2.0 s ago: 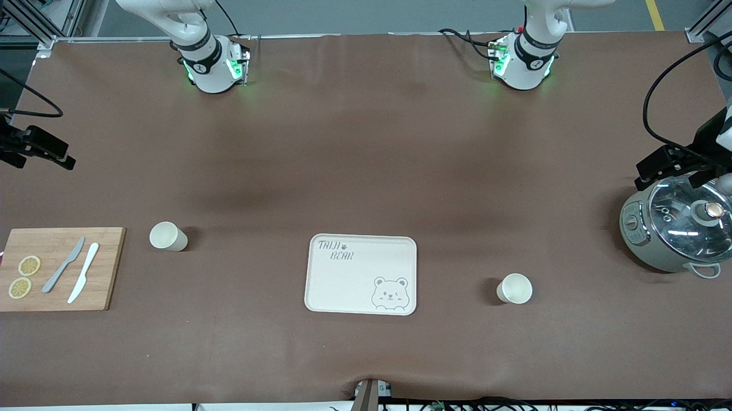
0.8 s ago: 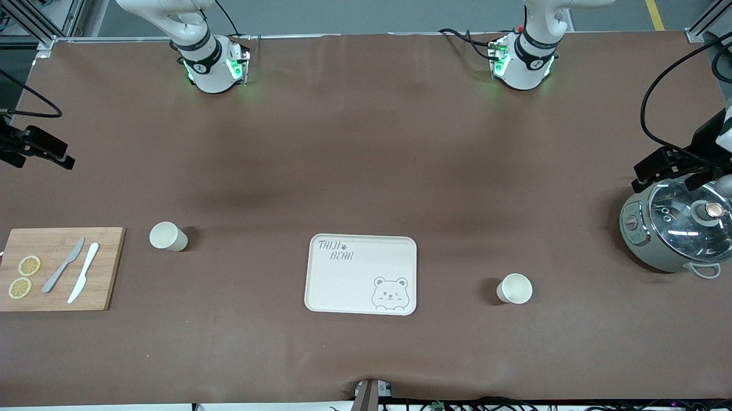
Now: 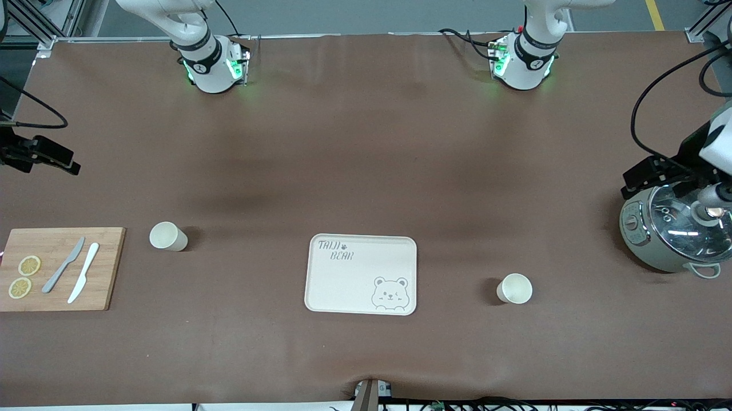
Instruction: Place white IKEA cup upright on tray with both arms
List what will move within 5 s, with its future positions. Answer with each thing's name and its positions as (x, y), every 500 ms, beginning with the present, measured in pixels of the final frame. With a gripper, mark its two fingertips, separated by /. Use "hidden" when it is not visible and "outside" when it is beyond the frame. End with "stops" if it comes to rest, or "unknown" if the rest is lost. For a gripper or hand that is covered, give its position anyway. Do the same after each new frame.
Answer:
robot's left gripper: (624, 197)/(672, 195) (602, 222)/(647, 221) (571, 238)/(614, 239) (559, 268)/(601, 270) (545, 289)/(585, 290) (529, 300)/(565, 301) (523, 303)/(557, 304) (515, 300)/(548, 300) (514, 297)/(546, 297) stops
robot's right gripper: (33, 169)/(78, 171) (40, 174)/(83, 176) (46, 179)/(88, 181) (50, 181)/(92, 184) (55, 182)/(96, 185) (64, 187)/(104, 190) (77, 192)/(115, 194) (76, 189)/(114, 193) (76, 190)/(112, 198) (81, 193)/(115, 201) (87, 196)/(120, 206)

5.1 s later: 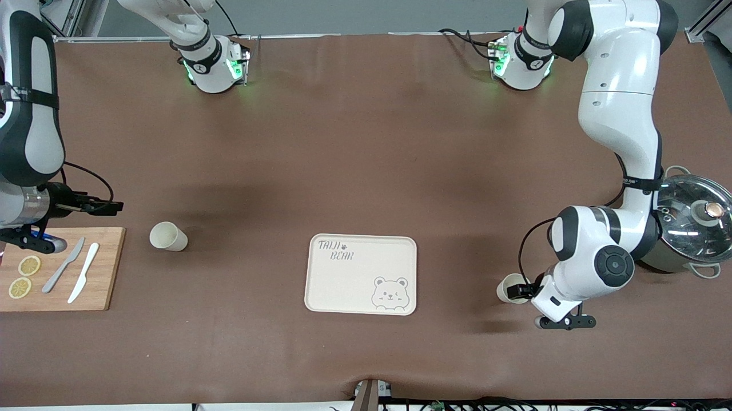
white cup: (515, 289) (515, 289) (515, 289) (515, 289) (515, 293) (520, 292) (527, 284) (534, 277) (541, 274) (510, 271) (458, 257)
robot's left gripper: (512, 296)/(544, 295) (512, 296)/(543, 295) (512, 296)/(543, 295) (515, 296)/(537, 295) (520, 296)/(529, 296) (523, 296)/(524, 296) (525, 300)/(527, 299) (542, 280)/(543, 280) (554, 274)/(555, 274) (524, 274)/(525, 274) (470, 258)/(472, 258)
robot's right gripper: (87, 196)/(121, 206) (90, 197)/(123, 206) (89, 194)/(122, 204) (93, 201)/(126, 211) (98, 213)/(130, 224) (101, 232)/(132, 242) (107, 230)/(137, 240) (108, 229)/(138, 240) (113, 230)/(143, 240) (123, 229)/(151, 238) (131, 229)/(157, 236)

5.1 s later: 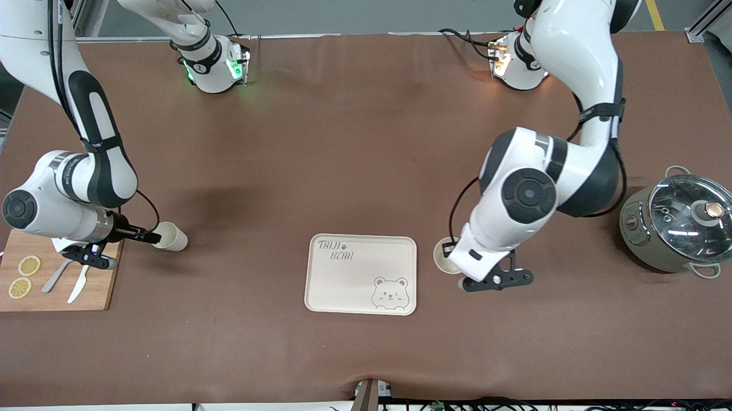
white cup: (451, 255) (424, 260) (403, 267) (390, 273) (387, 277) (387, 280) stops
white cup: (168, 236) (168, 236) (168, 236) (168, 236) (168, 236) (169, 236) (170, 234) (172, 234) (182, 241) (192, 248) (205, 255)
robot's left gripper: (465, 256)/(466, 256) (431, 257)/(432, 257) (414, 270)/(415, 270) (400, 274)/(401, 274) (396, 279)/(397, 279) (396, 279)/(397, 279) (393, 280)/(402, 280) (383, 286)/(413, 283) (386, 276)/(421, 273) (456, 259)/(498, 258) (557, 255)/(603, 258)
robot's right gripper: (133, 230)/(158, 238) (139, 232)/(161, 239) (146, 232)/(163, 237) (156, 234)/(160, 235) (158, 234)/(159, 235) (159, 233)/(159, 234) (163, 227)/(164, 227) (160, 229)/(160, 230) (165, 233)/(165, 233) (176, 240)/(177, 240) (196, 247)/(196, 247)

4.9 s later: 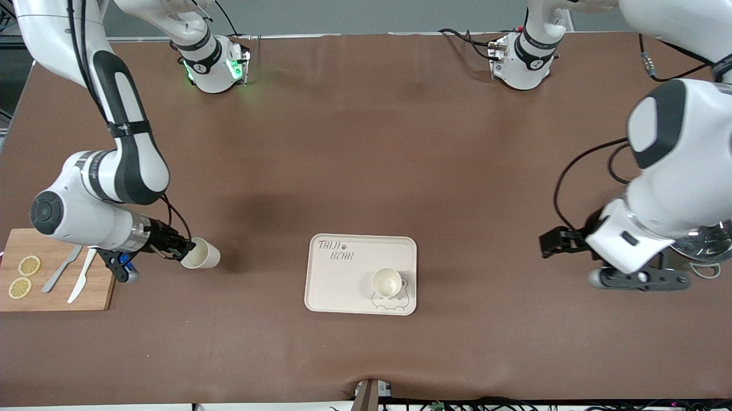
white cup: (200, 253) (231, 262) (257, 268) (278, 268) (296, 268) (312, 267) (323, 266) (327, 263) stops
robot's left gripper: (546, 254)/(591, 256) (593, 267)/(639, 271) (596, 287)/(639, 288) (610, 292)/(654, 291) (621, 283)/(666, 280) (631, 257)/(675, 251) (614, 205)/(657, 201) (595, 187)/(637, 183) (614, 181)/(657, 176) (613, 181)/(656, 177) (601, 189)/(643, 185)
robot's right gripper: (193, 245)/(193, 246) (227, 253)/(227, 254) (254, 257)/(254, 257) (271, 258)/(272, 258) (294, 256)/(295, 257) (312, 257)/(312, 257) (322, 256)/(323, 256) (325, 253)/(325, 253) (325, 248)/(327, 254) (321, 241)/(329, 261) (321, 235)/(331, 264)

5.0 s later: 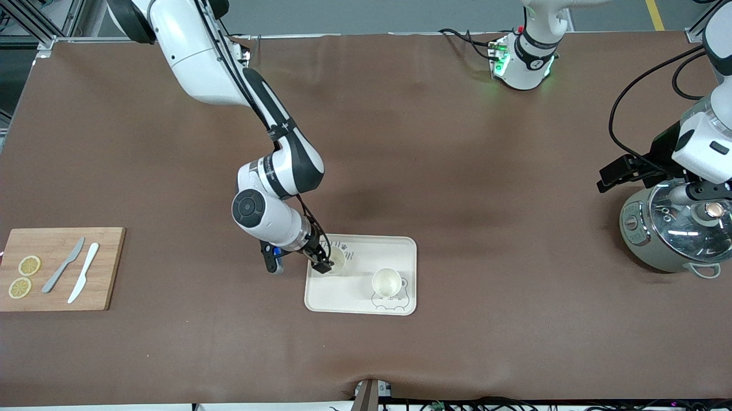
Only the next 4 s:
robot's left gripper: (601, 189)/(643, 185) (606, 184)/(650, 179) (616, 186)/(662, 181) (617, 201)/(663, 198) (616, 209)/(661, 206) (612, 226)/(656, 222) (607, 231)/(651, 227) stops
robot's right gripper: (321, 235)/(331, 264) (319, 223)/(332, 253) (302, 239)/(316, 270) (254, 247)/(270, 279) (212, 234)/(234, 263) (173, 231)/(201, 254) (122, 231)/(155, 247) (85, 218)/(122, 228) (68, 200)/(110, 207)

